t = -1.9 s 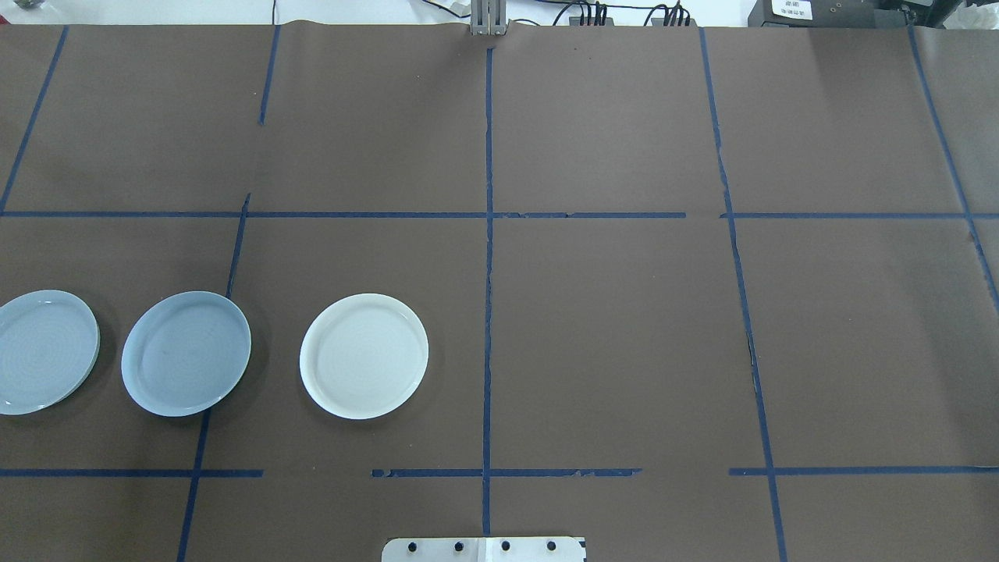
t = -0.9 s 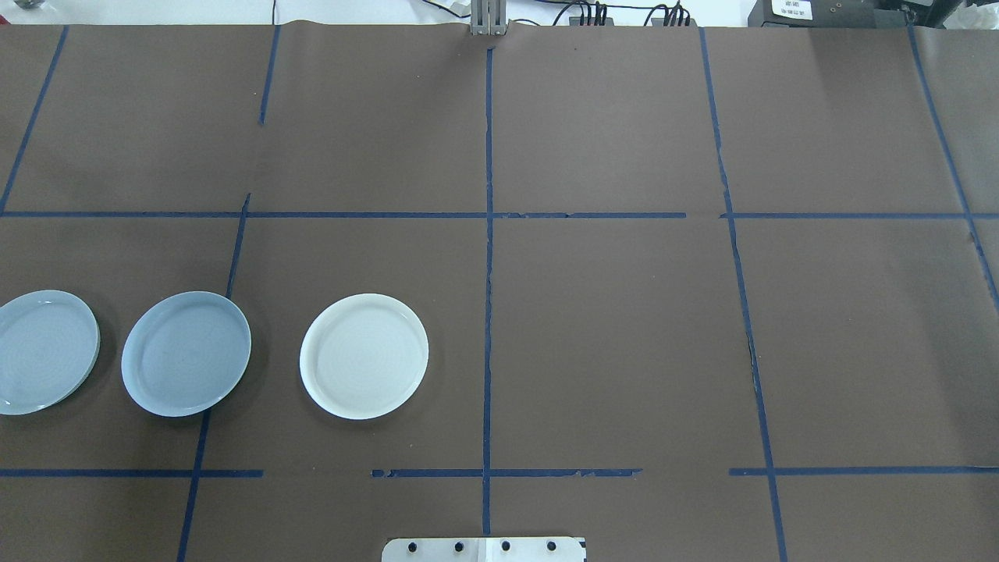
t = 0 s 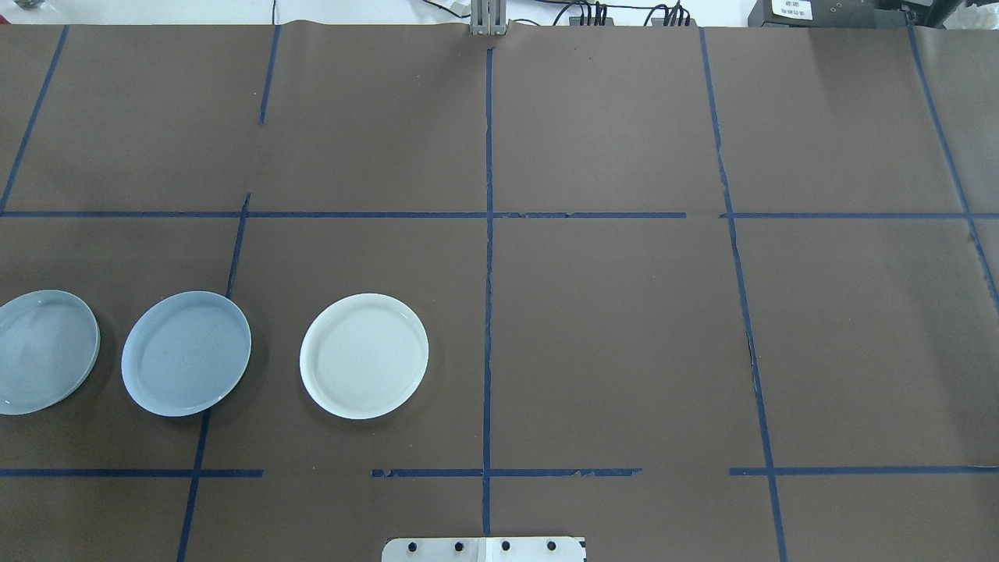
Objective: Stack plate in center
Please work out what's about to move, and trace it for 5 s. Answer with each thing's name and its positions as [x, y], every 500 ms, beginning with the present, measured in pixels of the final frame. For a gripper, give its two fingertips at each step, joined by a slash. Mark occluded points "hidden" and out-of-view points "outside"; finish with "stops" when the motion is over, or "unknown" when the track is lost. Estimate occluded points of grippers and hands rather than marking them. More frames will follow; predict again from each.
light blue plate: [34, 351] [35, 352] [37, 355] [44, 362] [41, 336] [80, 284] [147, 300] [166, 323] [179, 342] [185, 353] [186, 353]
black gripper: outside outside outside outside outside [24, 286]/[19, 291] [91, 305]/[86, 310] [109, 325]/[105, 330] [123, 339]/[117, 344] [133, 339]/[105, 346] [161, 321]/[112, 338]

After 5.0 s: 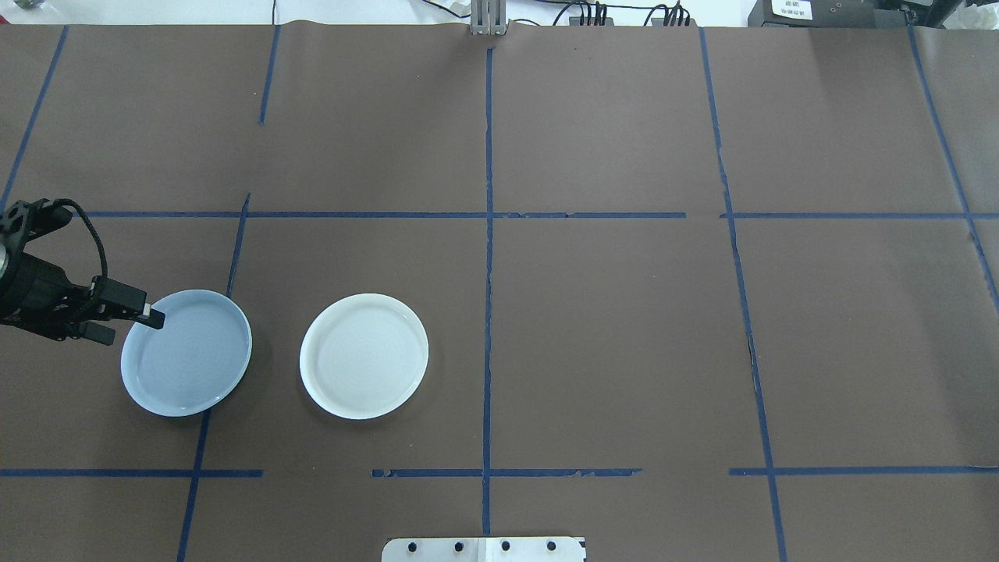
white plate: [364, 356] [364, 356] [364, 356] [364, 356] [366, 356] [367, 356] [367, 356] [359, 350] [266, 337] [188, 353] [165, 348]
black gripper: [162, 320]/[112, 337] [256, 330]/[204, 354] [303, 346]/[251, 371] [322, 362]/[284, 381] [319, 373]/[303, 383] [316, 375]/[307, 382] [312, 376]/[307, 382] [302, 370]/[297, 375] [206, 347]/[201, 351] [130, 353]/[125, 357] [107, 348]/[102, 353]

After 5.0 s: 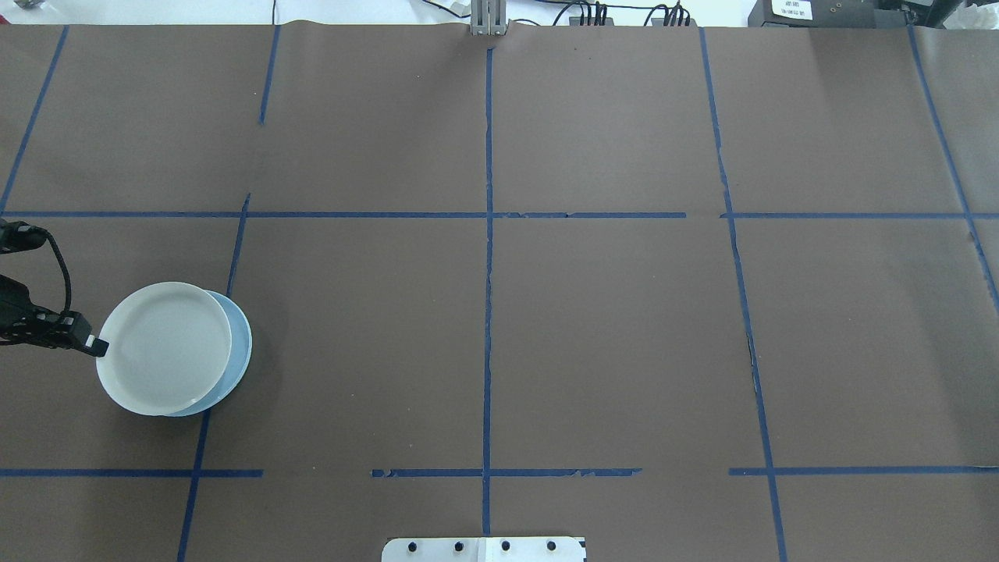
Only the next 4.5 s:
white plate: [164, 348] [176, 351] [184, 353] stops
black gripper: [106, 348]/[101, 353] [116, 344]/[108, 350] [122, 340]/[97, 345] [91, 326]/[46, 330] outside outside outside outside outside outside

